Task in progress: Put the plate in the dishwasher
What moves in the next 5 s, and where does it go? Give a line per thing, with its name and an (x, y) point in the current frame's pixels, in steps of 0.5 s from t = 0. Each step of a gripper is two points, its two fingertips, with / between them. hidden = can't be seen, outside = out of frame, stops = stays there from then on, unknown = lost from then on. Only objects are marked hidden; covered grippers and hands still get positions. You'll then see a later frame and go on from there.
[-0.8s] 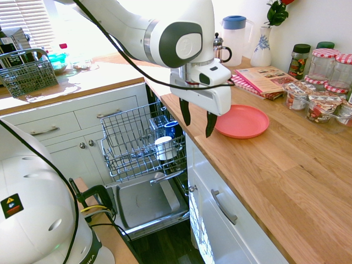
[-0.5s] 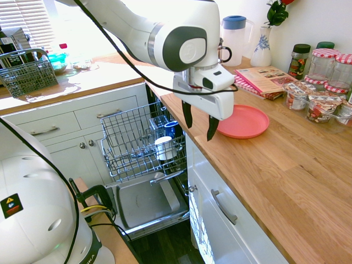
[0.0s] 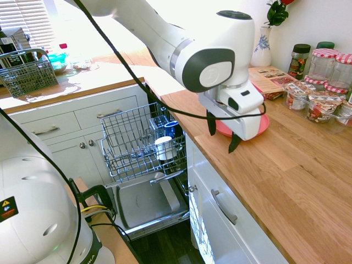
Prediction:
red plastic plate: (240, 122) (240, 122) (240, 122) (236, 119) (233, 116) (230, 115) (214, 87) (143, 67) (130, 95) (125, 111) (123, 123)
robot gripper: (212, 135)/(229, 153) (232, 126)/(249, 146) (240, 122)/(255, 142) (243, 123)/(252, 136) (245, 125)/(249, 133) (246, 125)/(248, 130) (232, 85)/(235, 89) (154, 53)/(157, 55) (131, 79)/(135, 78) (123, 94)/(128, 93) (121, 105)/(125, 105)

